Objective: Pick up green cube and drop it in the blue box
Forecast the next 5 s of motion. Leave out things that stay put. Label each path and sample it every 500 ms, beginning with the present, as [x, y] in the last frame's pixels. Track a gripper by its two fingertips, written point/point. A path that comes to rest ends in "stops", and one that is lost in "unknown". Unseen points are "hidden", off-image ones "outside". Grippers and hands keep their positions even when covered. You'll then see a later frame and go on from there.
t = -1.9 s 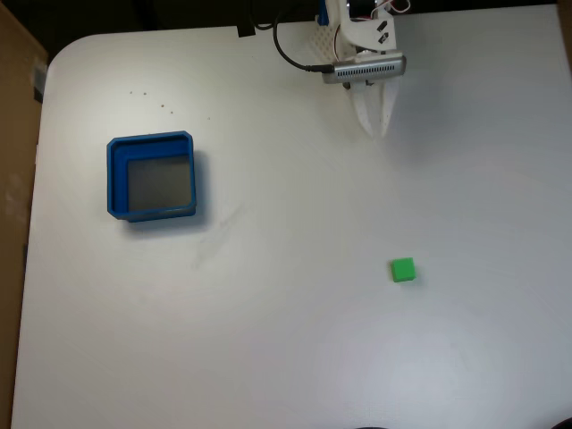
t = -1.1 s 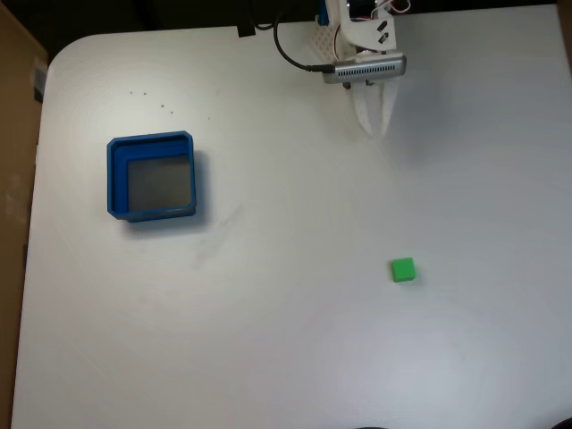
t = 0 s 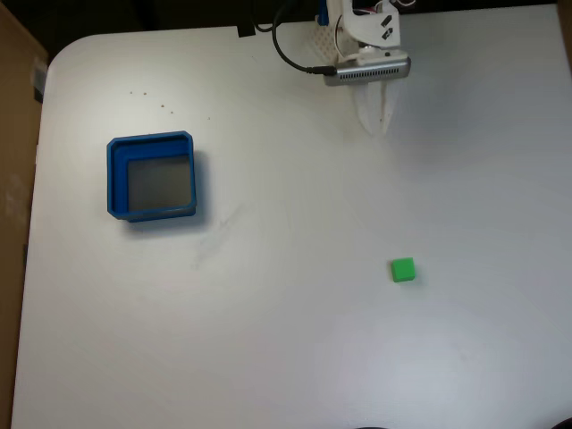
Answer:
gripper: [381, 136]/[379, 137] [393, 145]/[390, 146] [400, 160]/[395, 161] [405, 175]/[397, 176] [409, 194]/[397, 196] [428, 213]/[403, 220] [429, 231]/[404, 238] [429, 252]/[405, 259] [426, 273]/[404, 279] [422, 274]/[400, 281] [421, 274]/[399, 280]

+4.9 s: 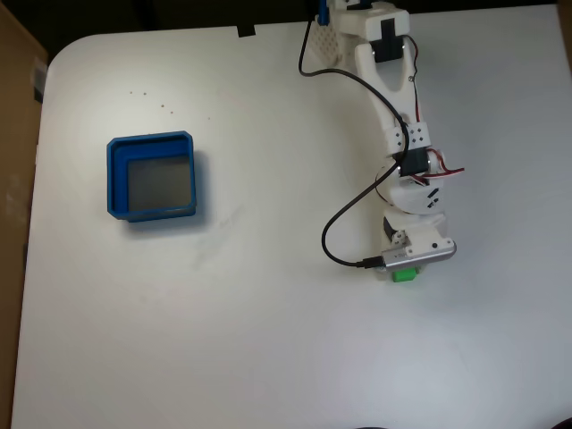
green cube: [403, 270] [403, 270] [403, 270] [406, 270] [410, 263] [404, 244] [343, 228] [239, 205] [174, 166] [151, 144] [143, 143]
gripper: [421, 274]/[399, 280] [421, 274]/[399, 280] [421, 274]/[400, 280] [419, 274]/[409, 277] [420, 273]/[410, 276] [426, 245]/[415, 248] [358, 239]/[345, 239] [249, 218]/[237, 214] [179, 180]/[169, 173] [148, 152]/[139, 144] [153, 162]/[145, 155]

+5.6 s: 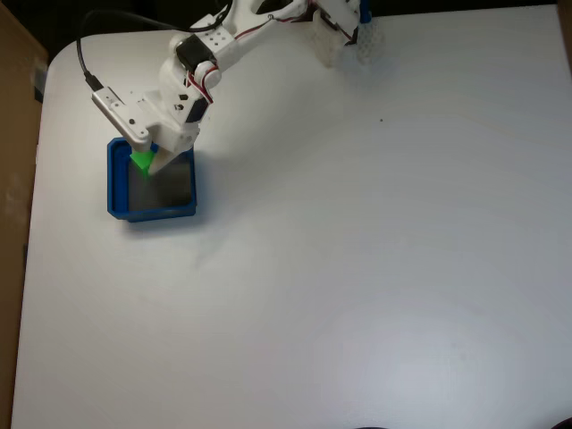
green cube: [144, 160] [147, 166] [147, 167] [149, 175] [151, 185] [153, 190] stops
gripper: [146, 173]/[139, 166] [150, 179]/[143, 172] [150, 179]/[143, 172] [150, 180]/[141, 170] [149, 179]/[139, 169] [133, 154]/[122, 143] [168, 120]/[157, 109] [207, 88]/[197, 77] [242, 89]/[231, 80] [263, 100]/[251, 92] [274, 120]/[262, 113]

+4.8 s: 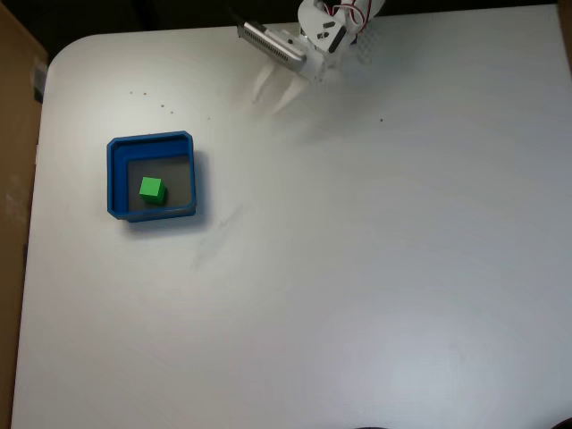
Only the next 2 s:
gripper: [267, 112]/[255, 104] [312, 135]/[298, 131] [380, 139]/[365, 140] [394, 135]/[386, 137] [394, 135]/[390, 135]

